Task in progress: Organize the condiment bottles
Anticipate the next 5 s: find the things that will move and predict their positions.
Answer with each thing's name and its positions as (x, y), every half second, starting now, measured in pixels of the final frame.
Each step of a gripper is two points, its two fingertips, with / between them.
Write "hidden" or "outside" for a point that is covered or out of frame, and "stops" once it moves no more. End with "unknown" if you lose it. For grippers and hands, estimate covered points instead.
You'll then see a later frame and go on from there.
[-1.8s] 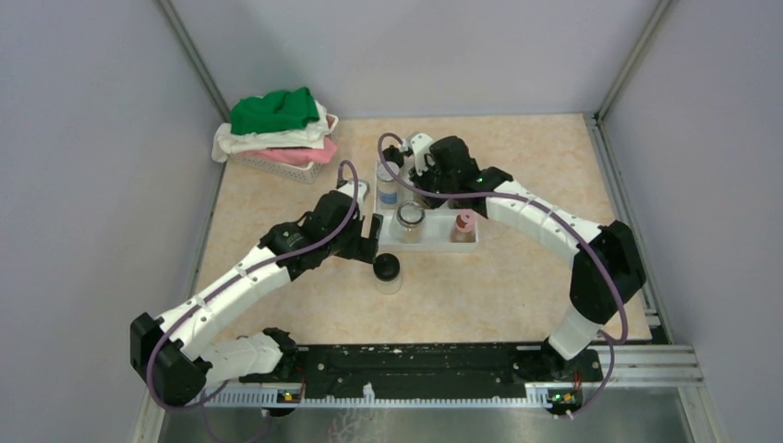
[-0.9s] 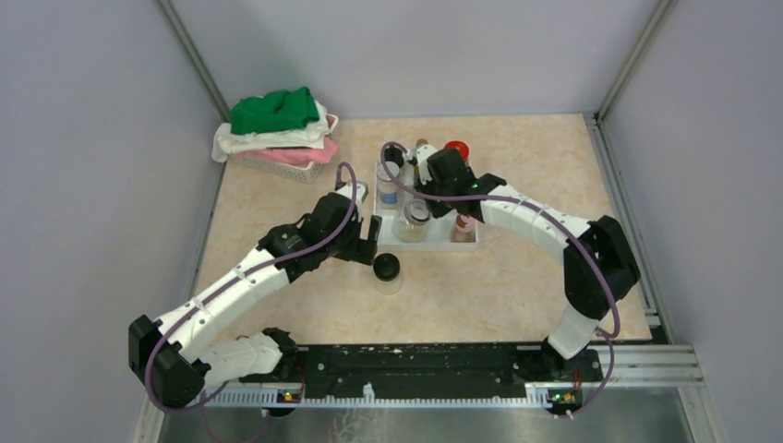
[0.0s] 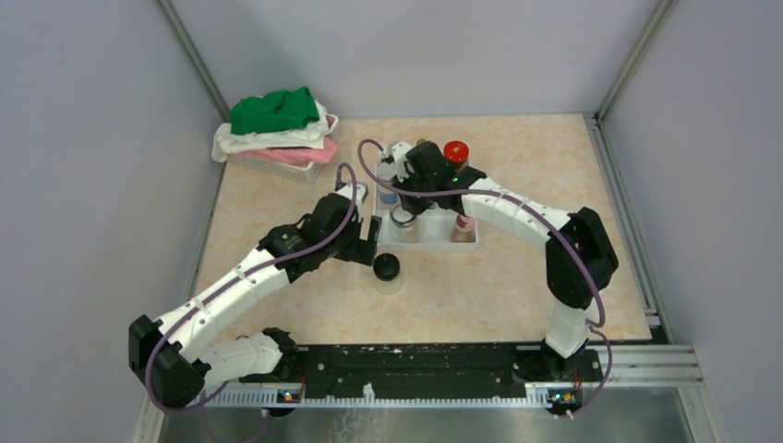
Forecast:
robot's left gripper: (340, 240)/(375, 250) (340, 240)/(375, 250) (340, 240)/(375, 250) (343, 236)/(377, 246) (344, 233)/(379, 243) (343, 232)/(378, 242) (343, 232)/(378, 241) (345, 225)/(379, 233) (345, 213)/(378, 219) (353, 217)/(379, 223) (365, 251)/(392, 262)
robot's right gripper: (403, 207)/(405, 205) (402, 206)/(405, 203) (417, 193)/(423, 189) (433, 225)/(438, 222) (417, 233)/(421, 230) (419, 236)/(423, 233) (418, 228)/(423, 226) (437, 193)/(442, 191) (467, 164)/(483, 161) (477, 193)/(487, 191) (484, 201)/(496, 199)

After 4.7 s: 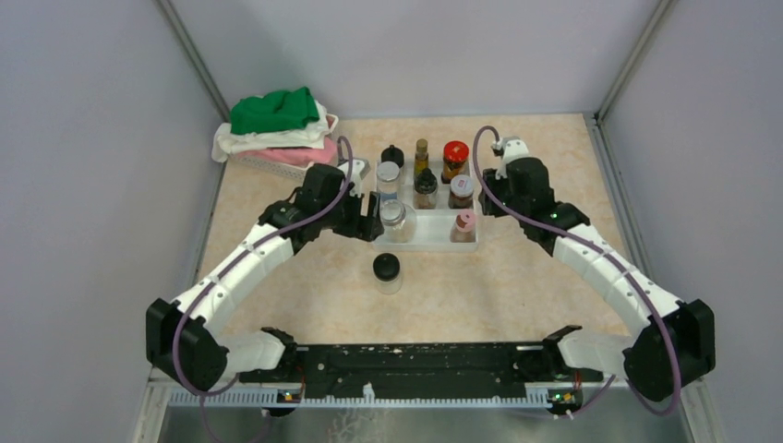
robot's left gripper: (355, 222)/(383, 230) (359, 265)/(388, 274) (368, 260)/(397, 269) (365, 264)/(394, 273) (348, 256)/(381, 265) (353, 241)/(387, 250) (355, 228)/(388, 237) (353, 226)/(386, 234) (352, 226)/(385, 235) (349, 227)/(382, 236) (356, 229)/(389, 238)
robot's right gripper: (481, 196)/(492, 194) (482, 204)/(499, 201) (479, 211)/(499, 208) (464, 203)/(482, 200) (430, 181)/(447, 176) (416, 180)/(432, 174) (401, 178)/(423, 167) (413, 206)/(438, 192) (412, 198)/(435, 187) (410, 188)/(428, 180) (421, 167)/(441, 157)

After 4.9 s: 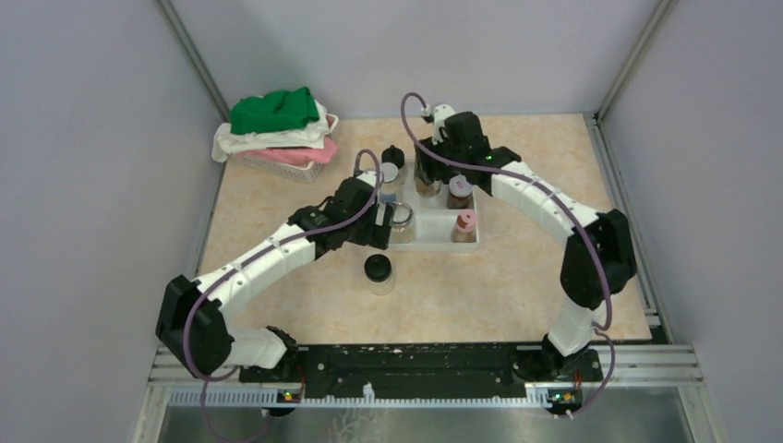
clear glass jar with silver lid: (401, 221) (401, 221) (401, 221) (401, 221) (401, 221) (402, 220) (405, 209) (416, 194) (425, 190) stops
brown spice bottle with black cap: (427, 179) (449, 179) (460, 182) (465, 187) (469, 190) (470, 191) (471, 194) (477, 191) (484, 190) stops
robot's left gripper: (354, 228)/(387, 237) (375, 219)/(408, 228) (385, 217)/(416, 228) (390, 204)/(421, 215) (388, 207)/(419, 218) (384, 213)/(410, 222) (384, 210)/(408, 219) (405, 167)/(431, 176) (413, 181)/(437, 190) (413, 176)/(437, 184) (415, 175)/(439, 181)
robot's right gripper: (419, 173)/(439, 164) (446, 153)/(470, 144) (453, 174)/(476, 165) (460, 179)/(484, 170) (462, 186)/(485, 177) (462, 187)/(484, 178) (462, 188)/(485, 180) (468, 185)/(492, 177) (478, 184)/(502, 176) stops

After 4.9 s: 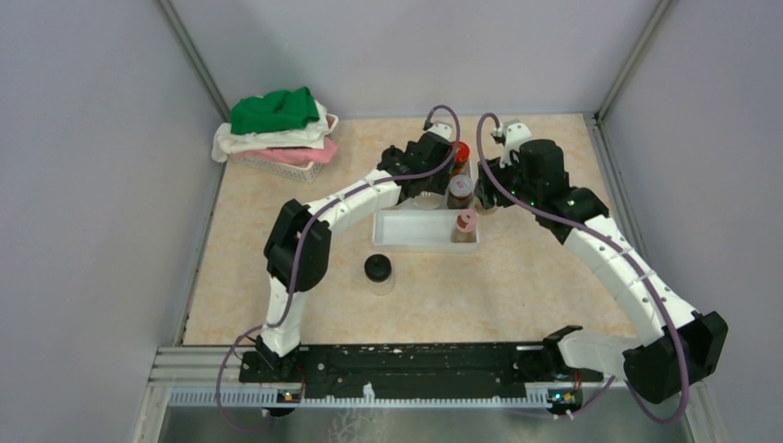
brown spice bottle with black cap: (487, 195) (486, 197) (485, 198) (482, 200) (478, 202) (456, 206) (418, 214) (396, 218) stops
robot's left gripper: (415, 175)/(439, 181) (414, 176)/(438, 181) (413, 182)/(436, 191) (409, 209)/(420, 216) (406, 192)/(424, 204) (392, 166)/(415, 179) (361, 164)/(389, 174) (344, 170)/(373, 179) (342, 175)/(371, 184) stops
robot's right gripper: (479, 189)/(503, 181) (478, 191)/(502, 183) (477, 192)/(501, 184) (476, 193)/(499, 185) (475, 193)/(498, 185) (459, 199)/(479, 189) (406, 212)/(423, 198) (384, 218)/(400, 205) (381, 217)/(397, 204) (385, 201)/(409, 182) (409, 199)/(434, 178)

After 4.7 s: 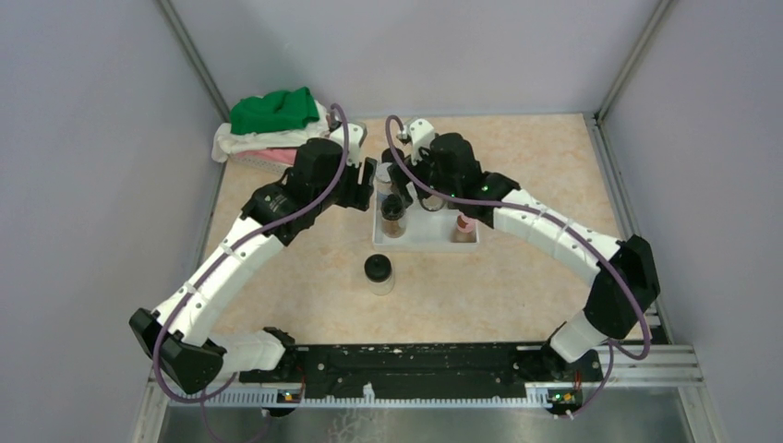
clear glass jar with silver lid: (432, 196) hidden hidden hidden hidden hidden (437, 180) (434, 181) (432, 197) (429, 201) (423, 199)
robot's right gripper: (392, 188)/(418, 168) (411, 206)/(435, 186) (413, 210)/(437, 190) (417, 202)/(443, 180) (425, 181)/(453, 162) (424, 184)/(447, 168) (427, 187)/(446, 172) (433, 164)/(447, 147) (434, 199)/(441, 182) (427, 198)/(433, 180) (418, 195)/(423, 177)

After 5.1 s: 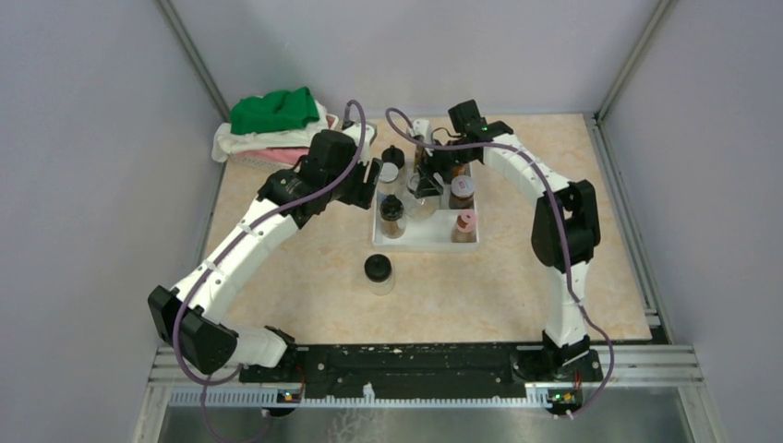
robot's right gripper: (417, 195)/(422, 177) (411, 190)/(417, 172) (428, 176)/(434, 156) (428, 176)/(434, 152) (412, 171)/(425, 146) (429, 166)/(454, 144) (431, 182)/(456, 165) (420, 182)/(443, 166) (419, 181)/(437, 168) (416, 179)/(439, 162) (419, 187)/(441, 172)

